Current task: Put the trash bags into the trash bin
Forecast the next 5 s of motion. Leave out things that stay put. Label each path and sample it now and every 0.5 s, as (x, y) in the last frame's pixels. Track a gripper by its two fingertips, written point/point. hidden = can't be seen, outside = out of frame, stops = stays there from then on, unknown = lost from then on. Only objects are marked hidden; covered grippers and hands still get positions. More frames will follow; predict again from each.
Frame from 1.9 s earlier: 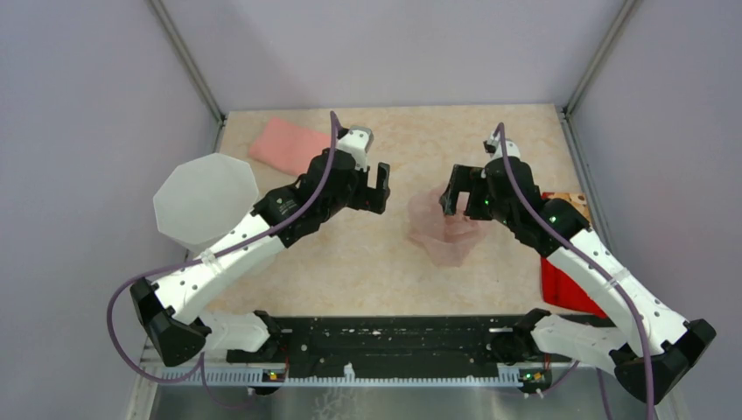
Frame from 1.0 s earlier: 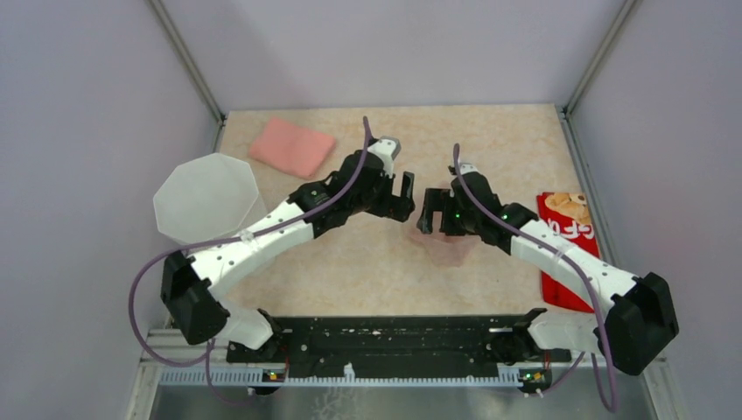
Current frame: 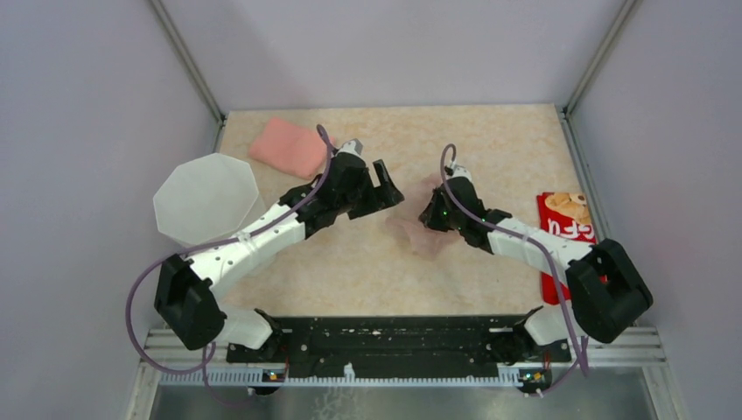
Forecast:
translucent pink trash bag: (431, 218) (427, 188) (434, 188) (430, 189) (428, 205) (421, 229) (426, 218) (424, 228) (421, 224) stops
robot's left gripper: (376, 206)/(402, 197) (381, 200)/(402, 187) (388, 199)/(406, 185) (397, 192)/(411, 179) (413, 184)/(413, 184) (423, 193)/(423, 193) (403, 215)/(403, 215) (404, 206)/(404, 206) (397, 190)/(397, 190) (394, 215)/(394, 215) (392, 217)/(392, 217)
robot's right gripper: (421, 216)/(422, 216) (422, 189)/(422, 189) (425, 188)/(425, 189) (422, 192)/(422, 193) (426, 196)/(426, 196) (422, 239)/(423, 239) (426, 212)/(427, 212) (432, 246)/(432, 245) (421, 244)/(431, 243) (407, 209)/(431, 207) (430, 212)/(450, 210)

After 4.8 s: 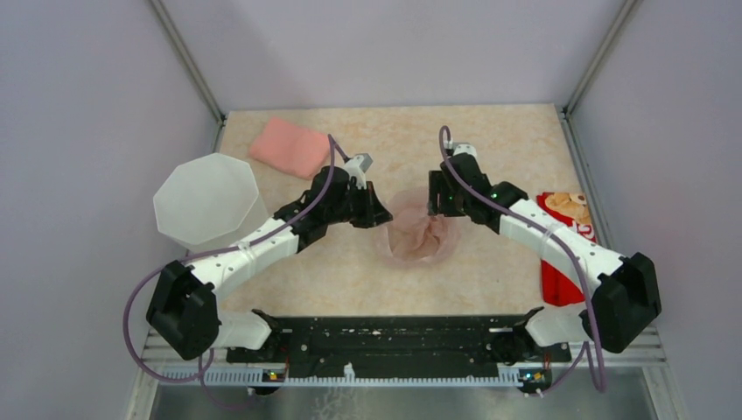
translucent pink trash bag: (419, 226) (419, 224) (418, 224) (417, 224) (420, 168) (420, 165) (411, 219) (402, 217) (393, 220) stops
robot's left gripper: (392, 217)/(392, 217) (394, 212)/(394, 212) (394, 209)/(394, 209) (392, 209)/(392, 209) (396, 196)/(396, 196) (396, 115)/(396, 115) (388, 155)/(388, 155) (388, 196)/(388, 196) (381, 209)/(381, 209) (369, 208)/(369, 208) (366, 203)/(366, 203)
robot's right gripper: (429, 205)/(452, 204) (435, 215)/(451, 214) (436, 206)/(457, 206) (443, 211)/(461, 211) (447, 208)/(448, 208) (472, 102)/(473, 102) (448, 156)/(449, 156) (434, 204)/(455, 203) (407, 200)/(431, 190) (389, 199)/(408, 180) (390, 202)/(403, 187)

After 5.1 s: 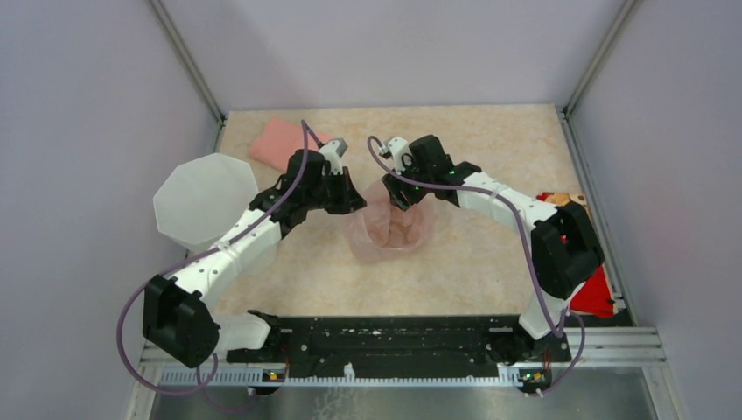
translucent pink trash bag: (392, 219) (400, 202) (405, 193) (399, 216) (399, 216) (422, 131) (421, 114) (429, 118) (432, 144) (423, 146) (420, 144)
robot's left gripper: (365, 203)/(365, 203) (368, 192)/(368, 192) (374, 191)/(374, 191) (374, 201)/(374, 201) (375, 200)/(375, 200) (392, 149)/(392, 149) (410, 112)/(410, 112) (385, 53)/(385, 53) (390, 161)/(390, 161) (366, 73)/(366, 73) (369, 129)/(369, 129)
robot's right gripper: (392, 202)/(403, 190) (417, 173)/(418, 173) (429, 187)/(429, 187) (416, 197)/(439, 192) (414, 202)/(436, 190) (435, 147)/(435, 147) (450, 96)/(451, 96) (510, 25)/(510, 24) (452, 157)/(453, 157) (511, 65)/(512, 65) (476, 85)/(477, 85)

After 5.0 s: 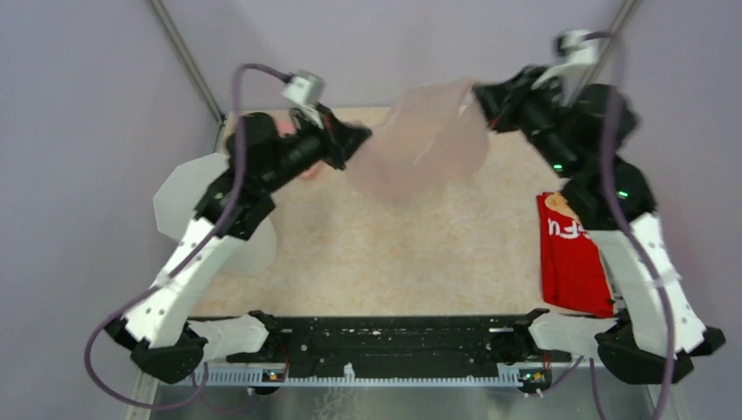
translucent pink trash bag: (420, 144) (438, 127) (443, 105) (420, 106) (398, 156) (385, 196) (380, 203) (388, 190) (410, 185) (432, 192) (436, 192)
robot's left gripper: (371, 133)/(371, 133) (374, 157)/(374, 157) (366, 20)/(366, 20) (390, 94)/(390, 94) (398, 100)/(398, 100) (404, 111)/(404, 111) (407, 114)/(407, 114) (391, 119)/(412, 118) (304, 137)/(342, 134) (246, 184)/(281, 175) (266, 184)/(266, 184)
robot's right gripper: (474, 89)/(474, 89) (450, 157)/(451, 157) outside (441, 96)/(442, 96) (406, 119)/(407, 118) (393, 135)/(400, 129) (381, 137)/(389, 131) (391, 130)/(392, 130) (412, 125)/(412, 125) (425, 126)/(425, 126) (443, 124)/(443, 124)

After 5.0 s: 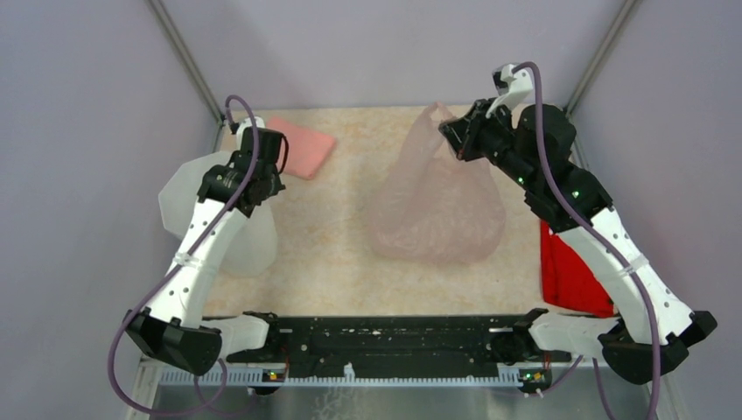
translucent pink trash bag: (435, 194) (453, 166) (490, 140) (506, 111) (462, 84) (370, 78) (341, 102) (360, 118) (376, 124) (389, 131) (381, 129)
white faceted trash bin: (219, 212) (310, 187) (344, 183) (363, 181) stops
robot's left gripper: (265, 185)/(265, 185) (346, 171)/(346, 171) (399, 175)/(403, 176) (408, 160)/(429, 163) (312, 139)/(334, 138) (240, 137)/(269, 124) (236, 122)/(258, 111) (248, 94)/(271, 85) (283, 91)/(299, 85) (356, 158)/(367, 158) (338, 160)/(355, 159)
robot's right gripper: (442, 125)/(442, 125) (483, 86)/(484, 86) (526, 51)/(527, 51) (528, 19)/(529, 19) outside outside (380, 49)/(381, 49) (444, 69)/(445, 69) (441, 86)/(442, 86) (441, 78)/(442, 77) (391, 61)/(391, 60)

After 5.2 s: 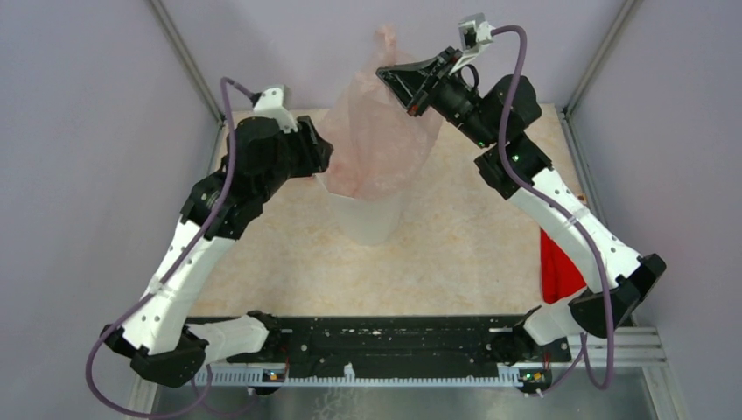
translucent pink trash bag: (376, 128) (376, 128) (382, 136) (373, 135) (365, 133) (362, 145) (360, 152) (361, 158) (360, 159) (355, 160) (354, 161)
robot's left gripper: (312, 148)/(331, 146) (298, 104)/(316, 98) (351, 156)/(361, 155) (329, 145)/(346, 142) (303, 135)/(325, 133) (305, 121)/(329, 122) (307, 110)/(333, 111) (294, 116)/(319, 114) (298, 133)/(322, 131) (297, 148)/(299, 148) (298, 151)/(298, 151)
robot's right gripper: (378, 68)/(379, 68) (381, 88)/(382, 87) (382, 90)/(383, 90) (355, 81)/(356, 81) (341, 69)/(341, 68) (332, 95)/(333, 95) (343, 99)/(353, 91) (360, 118)/(370, 115) (346, 116)/(365, 108) (317, 123)/(338, 112) (326, 137)/(346, 126)

